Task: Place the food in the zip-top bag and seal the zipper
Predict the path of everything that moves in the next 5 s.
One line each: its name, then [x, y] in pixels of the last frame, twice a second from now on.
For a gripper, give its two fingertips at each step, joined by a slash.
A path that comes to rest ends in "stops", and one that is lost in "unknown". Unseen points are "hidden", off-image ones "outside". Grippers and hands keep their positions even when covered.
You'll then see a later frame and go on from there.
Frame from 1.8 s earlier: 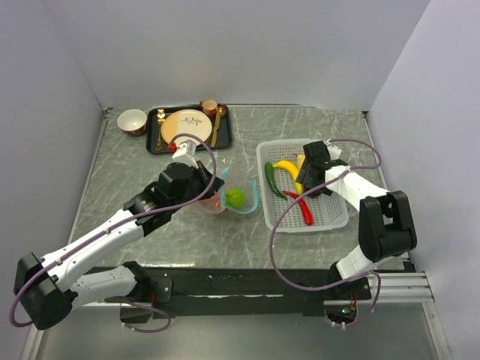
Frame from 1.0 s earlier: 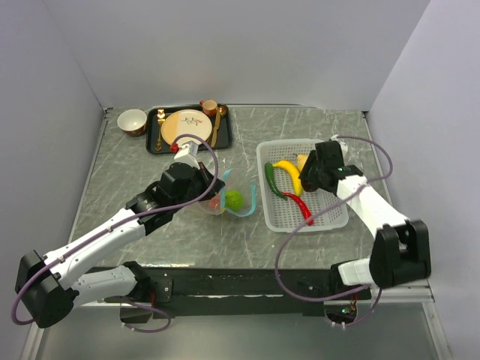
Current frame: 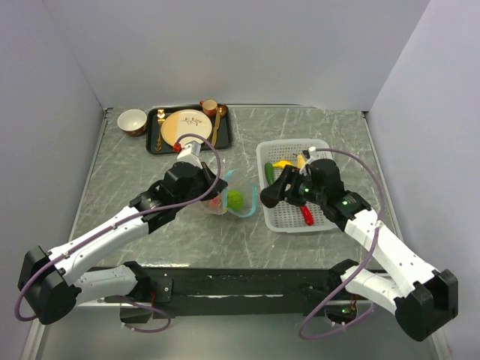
dark round fruit: [269, 198] [246, 199] [222, 200] [202, 212] [201, 211] [200, 210] [198, 209] stops
yellow pear: [307, 164] [307, 164] [307, 164] [307, 164] [307, 164] [307, 165] [307, 166] [307, 167] [305, 169] [303, 169] [290, 183]
watermelon slice: [211, 202] [215, 205] [218, 209] [218, 204] [215, 203] [213, 202] [210, 202] stops
orange peach: hidden hidden [204, 206] [212, 199] [210, 197] [209, 196] hidden hidden hidden hidden hidden
robot's left gripper: [226, 183]/[226, 183] [230, 183]/[230, 183] [223, 176]/[223, 176] [219, 177]/[219, 177] [217, 178]/[217, 178] stops
robot's right gripper: [265, 192]/[278, 196] [240, 188]/[254, 191] [220, 190]/[238, 191] [243, 173]/[265, 175] [292, 182]/[315, 192] [298, 164]/[320, 174] [298, 161]/[321, 167] [296, 159]/[319, 161] [296, 164]/[314, 165] [295, 165]/[315, 168] [287, 175]/[304, 180]

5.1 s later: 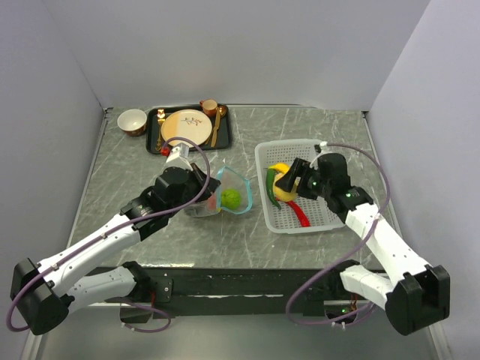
dark round fruit: [194, 207] [194, 207] [195, 209] [193, 214] [191, 220] stops
yellow pear: [284, 188] [259, 198] [241, 197] [230, 196] [226, 196] [224, 194] [212, 198] [203, 202] stops
yellow banana: [287, 175] [287, 175] hidden hidden hidden hidden hidden [287, 175] [287, 175] [289, 175] [294, 167]
watermelon slice: [208, 202] [208, 202] [209, 203] [207, 205] [203, 208] stops
robot's right gripper: [277, 183]/[293, 188] [251, 196]/[266, 196] [229, 200]/[245, 199] [214, 191]/[229, 191] [211, 194]/[228, 193] [213, 200]/[228, 197] [217, 199]/[224, 198] [242, 181]/[256, 181] [289, 185]/[302, 188] [290, 186]/[302, 189] [296, 184]/[304, 186]

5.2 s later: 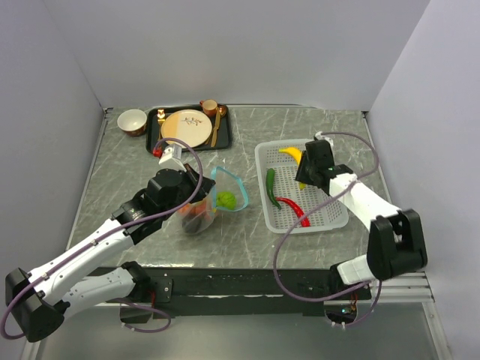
clear zip-top bag with blue zipper: [212, 200] [213, 201] [214, 202] [214, 205] [216, 205] [220, 207] [218, 207] [219, 202] stops
dark round fruit: [191, 223] [191, 223] [191, 223] [191, 224] [194, 224] [197, 225] [195, 226] [200, 224] stops
yellow banana: [297, 162] [282, 175] [264, 195] [246, 194] [238, 201] [231, 204] [218, 206] [211, 207] [206, 208] stops
bumpy green round fruit: [226, 200] [227, 200] [228, 201] [229, 205] [234, 209] [242, 213] [241, 213] [237, 203] [235, 198] stops
watermelon slice: [200, 210] [201, 210] [202, 211] [205, 212] [208, 214] [212, 217] [207, 215] [202, 209] [197, 205] stops
orange peach: [187, 207] [187, 207] [188, 207] [189, 208] [192, 209] [197, 211] [199, 213] [213, 212] [221, 211] stops
robot's left gripper: [214, 181]/[214, 181] [216, 182]/[216, 182] [218, 182]/[218, 182] [223, 187]/[223, 187] [228, 189]/[228, 189] [235, 187]/[235, 187] [231, 187]/[231, 187] [220, 177]/[220, 177] [213, 178]/[213, 178] stops
robot's right gripper: [299, 176]/[308, 178] [285, 191]/[294, 191] [269, 209]/[277, 208] [252, 207]/[260, 204] [245, 211]/[252, 208] [236, 210]/[243, 207] [226, 216]/[240, 210] [239, 198]/[258, 193] [274, 183]/[295, 187] [289, 204]/[310, 206] [292, 211]/[310, 213]

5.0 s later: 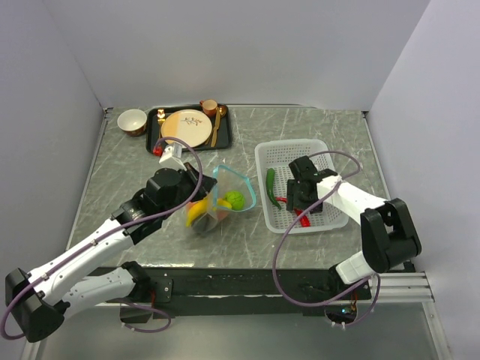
dark round fruit: [201, 223] [200, 223] [199, 223] [198, 222] [197, 221] [197, 221] [199, 222] [200, 221] [200, 218] [205, 222] [213, 226]
red chili pepper: [297, 210] [296, 204] [281, 200] [255, 198] [255, 190] [255, 199] [248, 202] [240, 200] [230, 201] [228, 199] [219, 196]
bumpy green round fruit: [234, 200] [233, 200] [233, 202] [233, 205] [232, 205] [232, 204] [234, 206] [238, 210] [238, 207] [240, 205] [241, 196]
orange peach: [220, 212] [220, 212] [219, 213] [217, 213] [216, 212] [216, 212] [219, 214] [221, 214] [220, 212] [224, 214] [229, 213]
robot's left gripper: [215, 180]/[215, 180] [214, 180]/[214, 180] [214, 181]/[214, 181] [220, 183]/[220, 183] [221, 184]/[221, 184] [221, 183]/[221, 183] [224, 184]/[224, 184] [227, 188]/[227, 188] [228, 187]/[228, 187] [225, 184]/[225, 184] [212, 177]/[212, 177]
robot's right gripper: [292, 211]/[310, 212] [295, 213]/[301, 214] [292, 189]/[298, 190] [252, 196]/[258, 195] [252, 199]/[258, 198] [253, 205]/[259, 203] [249, 217]/[254, 215] [237, 204]/[242, 202] [227, 196]/[237, 193] [232, 189]/[254, 186] [272, 183]/[291, 186]

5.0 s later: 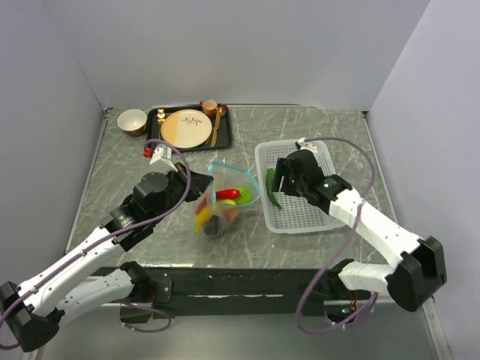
dark round fruit: [213, 226] [203, 225] [202, 225] [201, 225] [201, 225] [201, 225] [201, 225] [202, 224] [203, 221] [203, 213] [204, 209]
green chili pepper: [271, 188] [271, 188] [270, 189] [272, 188] [277, 178] [272, 172] [261, 183] [245, 211] [238, 220] [238, 210] [240, 202]
bumpy green round fruit: [241, 196] [235, 200] [235, 200] [234, 201] [234, 201] [235, 201] [235, 199] [235, 199] [239, 208] [242, 210] [246, 209]
watermelon slice: [203, 205] [195, 209] [195, 209] [194, 209] [193, 209] [194, 209] [194, 208] [195, 208] [197, 209] hidden hidden
orange peach: [229, 213] [221, 214] [221, 214] [220, 214] [220, 214] [220, 213] [221, 213] [221, 211] [222, 215] hidden hidden
robot's left gripper: [212, 177]/[212, 177] [213, 181]/[213, 181] [215, 181]/[215, 181] [215, 182]/[215, 182] [215, 182]/[215, 182] [217, 182]/[217, 182] [220, 181]/[220, 181] [221, 179]/[221, 179] [227, 189]/[227, 189] [230, 194]/[230, 194] [230, 193]/[230, 193]
robot's right gripper: [272, 184]/[292, 187] [268, 198]/[284, 199] [270, 199]/[277, 199] [271, 198]/[274, 198] [275, 187]/[278, 187] [271, 179]/[274, 179] [263, 201]/[265, 200] [248, 235]/[249, 233] [244, 237]/[246, 236] [237, 223]/[239, 221] [232, 205]/[235, 204]

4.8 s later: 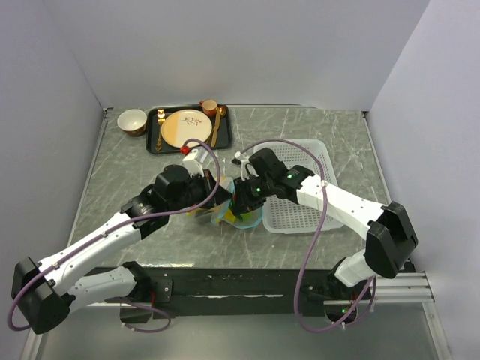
clear zip-top bag with blue zipper: [226, 202] [226, 199] [224, 198] [214, 198] [211, 201] [213, 204] [214, 207] [219, 207] [229, 198] [233, 191] [233, 190]
dark round fruit: [203, 209] [206, 209] [203, 211] [196, 216] [196, 221] [203, 226] [211, 231] [218, 230] [223, 221] hidden hidden
yellow pear: [224, 184] [221, 182] [218, 182] hidden hidden hidden hidden [198, 208] hidden [215, 183] [213, 182]
yellow banana: [212, 210] [214, 207] [208, 206] [199, 207] [197, 212] [202, 218] [208, 223] [214, 225] [222, 218] [228, 210] [226, 210]
red chili pepper: hidden hidden [216, 193] [204, 194] [202, 196] hidden hidden hidden hidden hidden hidden
green chili pepper: [238, 204] [242, 199] [238, 200] [227, 195] [224, 193] [225, 194] [227, 196] [227, 196] hidden [234, 193] [233, 192]
bumpy green round fruit: [245, 211] [247, 206] [240, 206] [232, 204] [227, 201] [229, 200] [230, 198] [233, 196] [240, 196] [247, 193] [246, 191]
watermelon slice: hidden hidden hidden hidden [186, 210] [193, 216] [200, 222] [206, 225] [212, 219] [215, 206] [212, 204]
orange peach: hidden hidden hidden [213, 212] [211, 213] [205, 216] [199, 218] [199, 216] [208, 206] [210, 197] [210, 195]
robot's left gripper: [232, 195]/[232, 195] [228, 190]/[228, 190] [225, 186]/[225, 186] [207, 182]/[207, 182] [206, 182]/[206, 182] [206, 182]/[206, 182] [233, 195]/[233, 195] [237, 191]/[237, 191] [229, 199]/[247, 197] [221, 218]/[237, 220] [227, 225]/[247, 233]
robot's right gripper: [234, 212]/[236, 211] [230, 199]/[250, 194] [253, 189]/[273, 188] [253, 206]/[262, 207] [245, 202]/[253, 204] [245, 195]/[245, 195] [235, 176]/[235, 176] [236, 178]/[236, 178] [245, 178]/[245, 178] [256, 173]/[256, 173] [254, 170]/[254, 170]

